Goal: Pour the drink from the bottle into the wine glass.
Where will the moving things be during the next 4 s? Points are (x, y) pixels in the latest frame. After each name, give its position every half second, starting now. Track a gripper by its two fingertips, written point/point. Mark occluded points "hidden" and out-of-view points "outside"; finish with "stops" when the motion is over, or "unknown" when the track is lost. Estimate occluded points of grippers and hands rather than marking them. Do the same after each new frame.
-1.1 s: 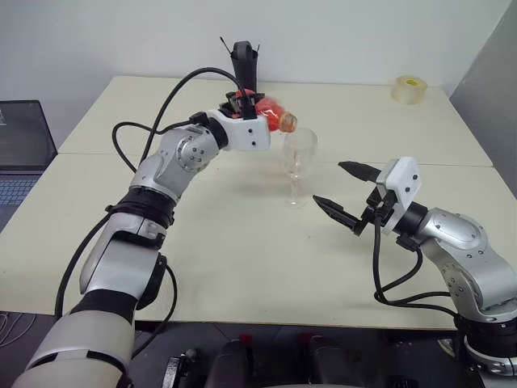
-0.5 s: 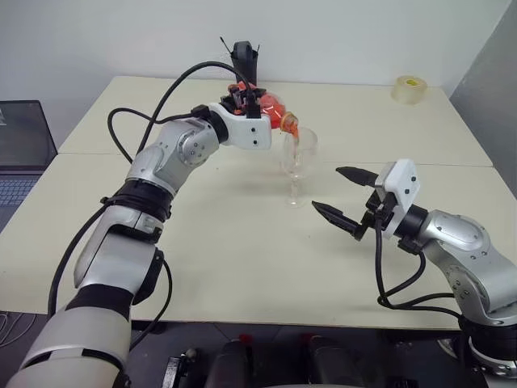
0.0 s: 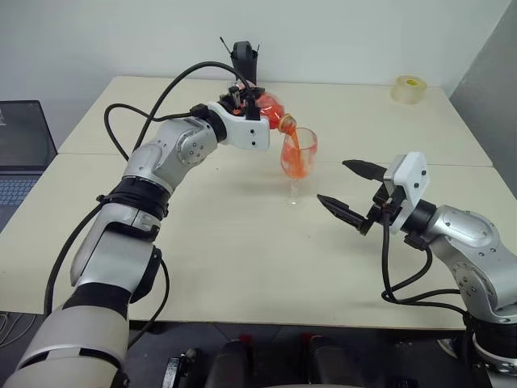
plastic bottle of red drink: (261, 104) (260, 103) (259, 103) (260, 101) (245, 103) (212, 130) (174, 171) stops
left gripper: (264, 89)/(250, 109) (263, 88)/(249, 108) (263, 87)/(248, 107) (263, 83)/(250, 105) (239, 93)/(247, 108) (200, 126)/(224, 132) (164, 167)/(191, 167) (158, 160)/(190, 163) (150, 129)/(184, 145)
right gripper: (317, 195)/(342, 162) (316, 196)/(340, 164) (314, 198)/(338, 166) (314, 197)/(338, 165) (308, 186)/(333, 152) (288, 188)/(312, 156) (262, 204)/(284, 174) (267, 205)/(289, 174) (278, 205)/(298, 174)

